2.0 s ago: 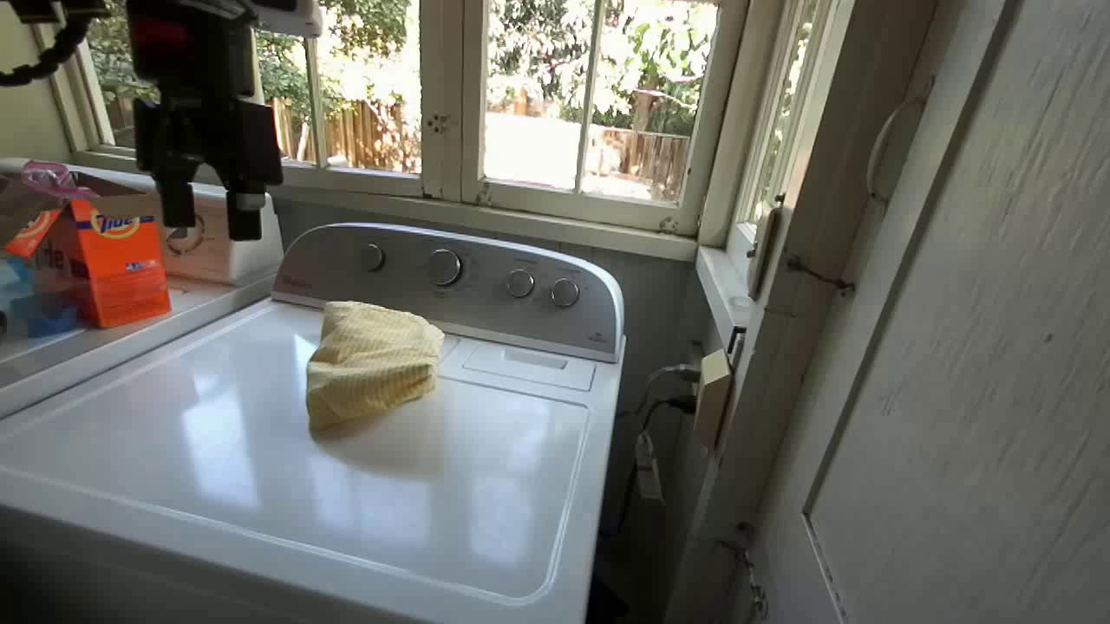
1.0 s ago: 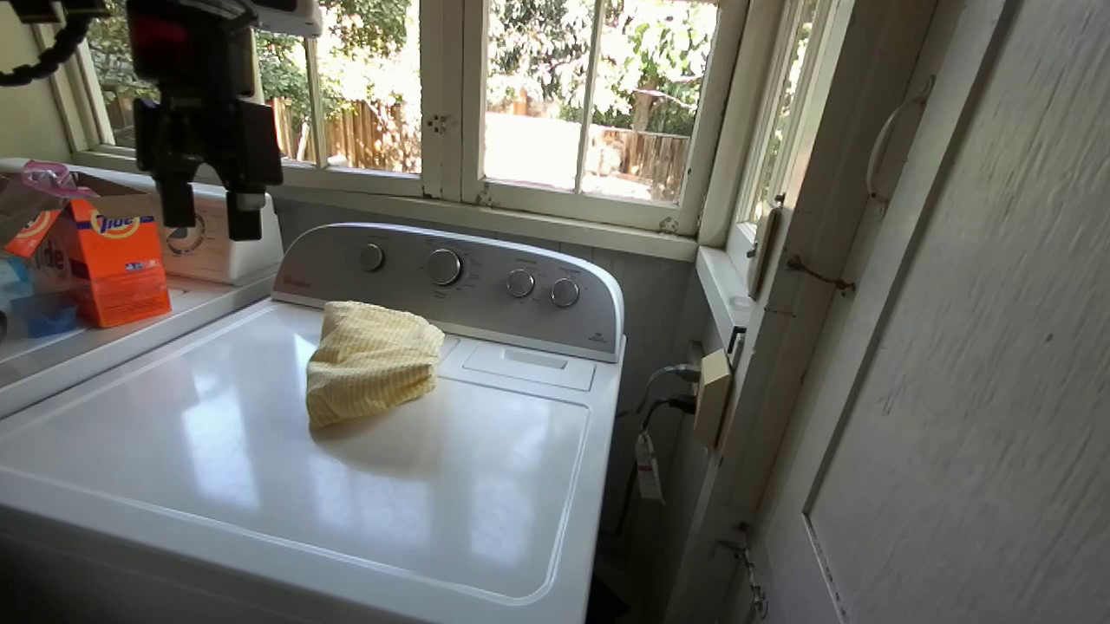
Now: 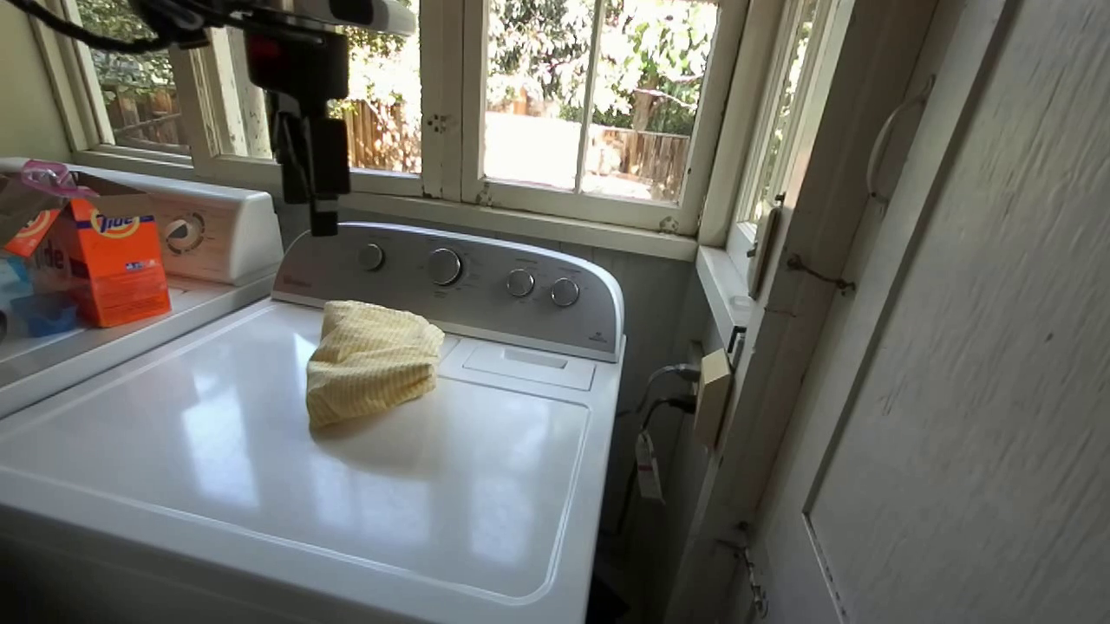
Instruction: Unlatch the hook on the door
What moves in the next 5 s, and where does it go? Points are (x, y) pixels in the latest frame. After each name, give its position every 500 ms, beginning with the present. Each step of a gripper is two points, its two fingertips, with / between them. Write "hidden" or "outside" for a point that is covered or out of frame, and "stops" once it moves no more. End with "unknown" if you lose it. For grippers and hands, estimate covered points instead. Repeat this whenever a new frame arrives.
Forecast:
gripper: (329, 238)/(302, 208) (392, 237)/(387, 193) (472, 250)/(478, 194) (491, 245)/(500, 188) (568, 235)/(588, 172) (615, 245)/(658, 175) (626, 235)/(671, 164) (649, 251)/(701, 178) (691, 261)/(747, 183) (721, 293)/(763, 213) (754, 293)/(787, 213)

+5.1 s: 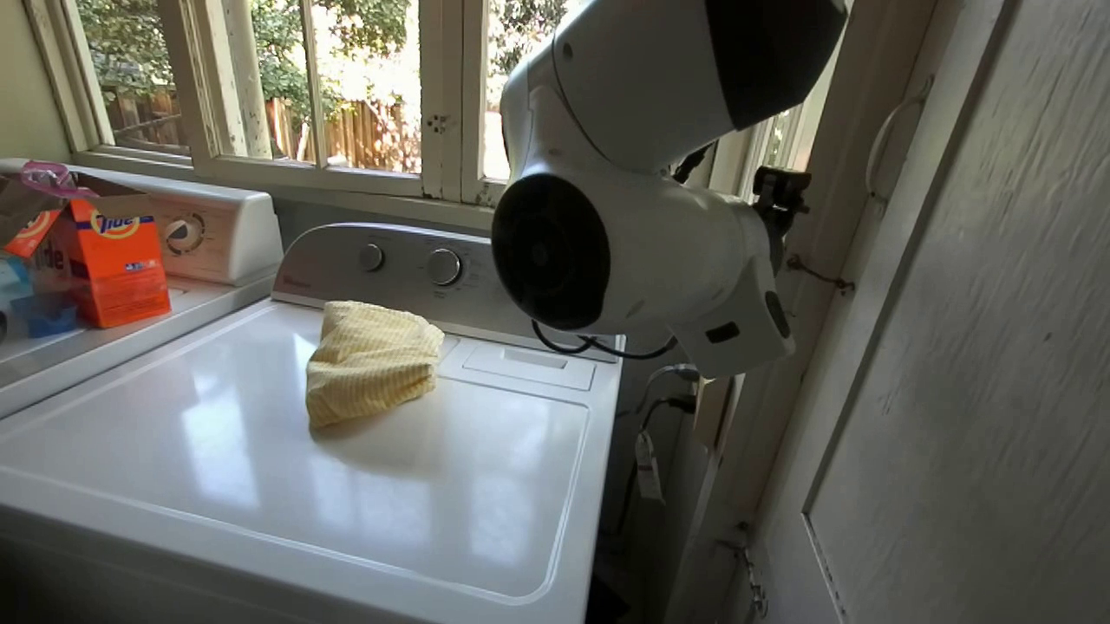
gripper: (763, 294)/(795, 214) (778, 294)/(808, 212) (830, 301)/(856, 222) (821, 307)/(839, 249) (795, 310)/(809, 262) (802, 289)/(812, 256) (819, 292)/(827, 263) (815, 286)/(820, 270) (818, 281)/(820, 273) stops

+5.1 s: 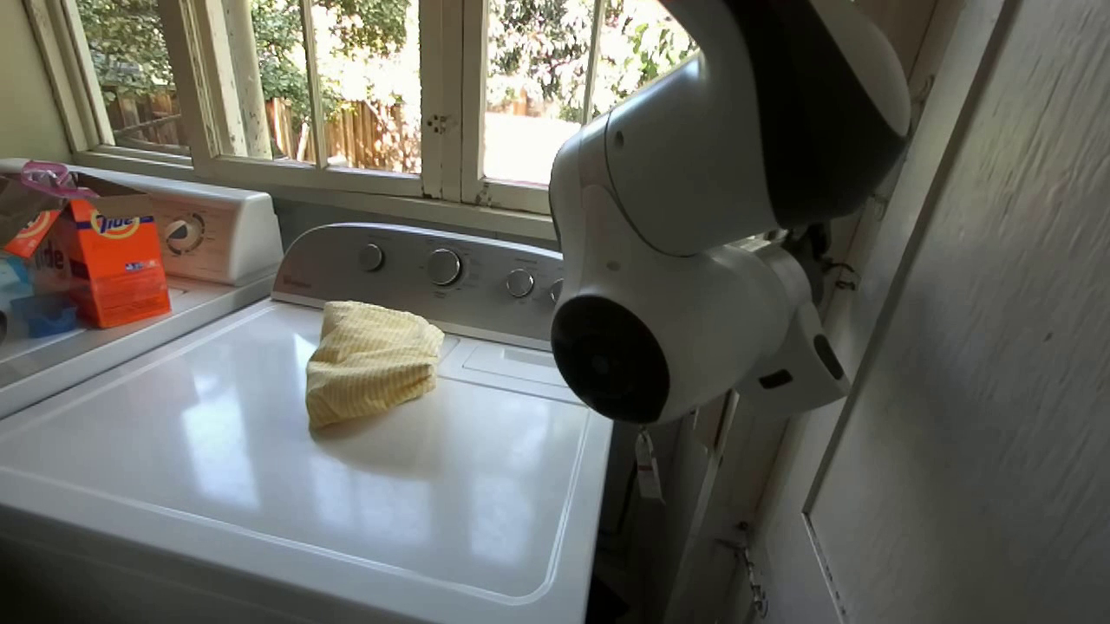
gripper: (816, 268)/(817, 264) (816, 239)/(817, 235) (815, 240)/(820, 221) (798, 219)/(799, 219) (828, 234)/(828, 233) (827, 248)/(827, 247) (824, 256)/(824, 256) (828, 268)/(828, 267) (828, 286)/(828, 285) (819, 296)/(819, 295) (813, 288)/(813, 287)

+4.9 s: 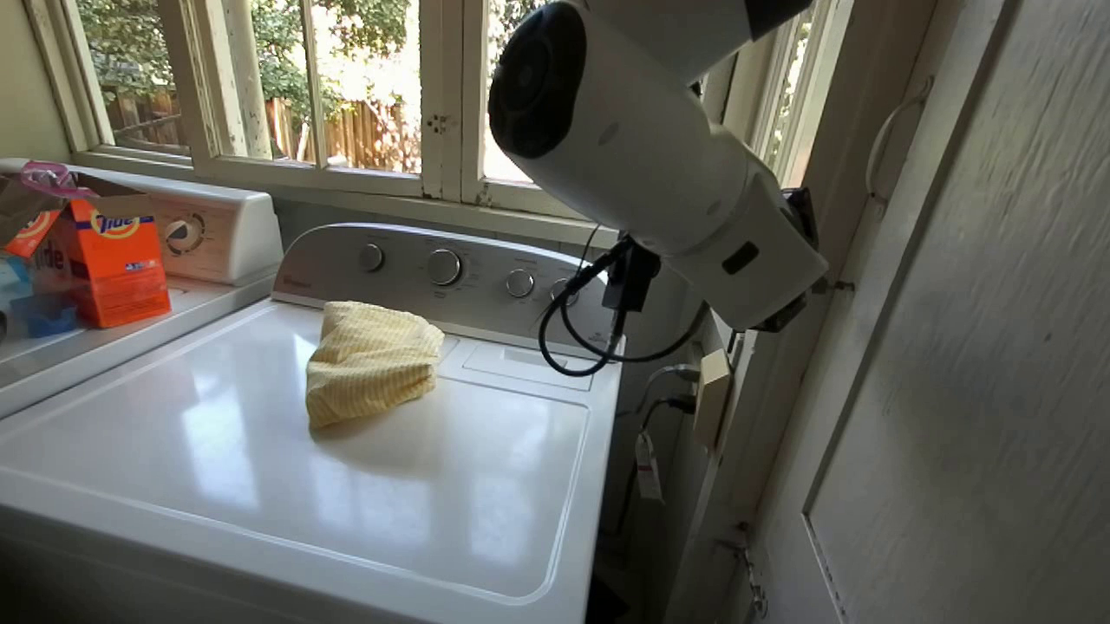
gripper: (815, 289)/(815, 288) (785, 268)/(785, 267) (775, 316)/(775, 315) (787, 401)/(786, 400) (797, 424)/(797, 423) (827, 424)/(826, 423) (830, 380)/(830, 380) (767, 203)/(766, 203) (761, 175)/(760, 175) (803, 212)/(803, 211) (828, 217)/(827, 216)

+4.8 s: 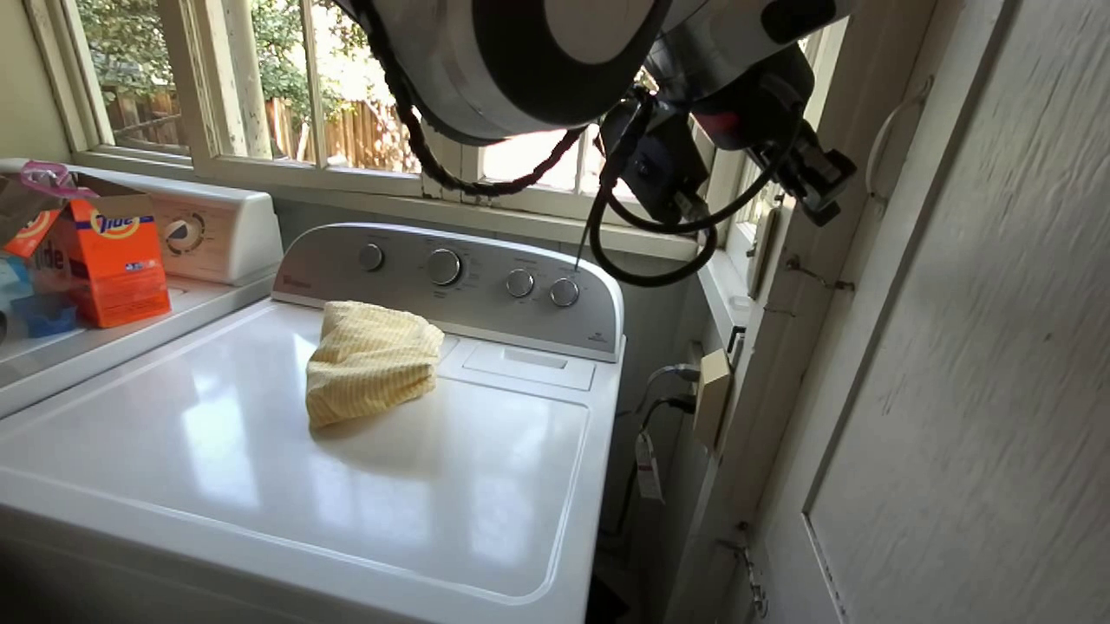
metal latch hook: (815, 276) (815, 276) (815, 276) (815, 276) (815, 276) (815, 276) (794, 285) (783, 289) stops
gripper: (828, 218)/(827, 217) (821, 214)/(820, 214) (837, 223)/(836, 223) (833, 247)/(833, 247) (833, 259)/(833, 259) (834, 270)/(834, 270) (847, 278)/(846, 277) (850, 295)/(849, 295) (889, 247)/(841, 257) (747, 125)/(641, 161) (630, 174)/(547, 175)

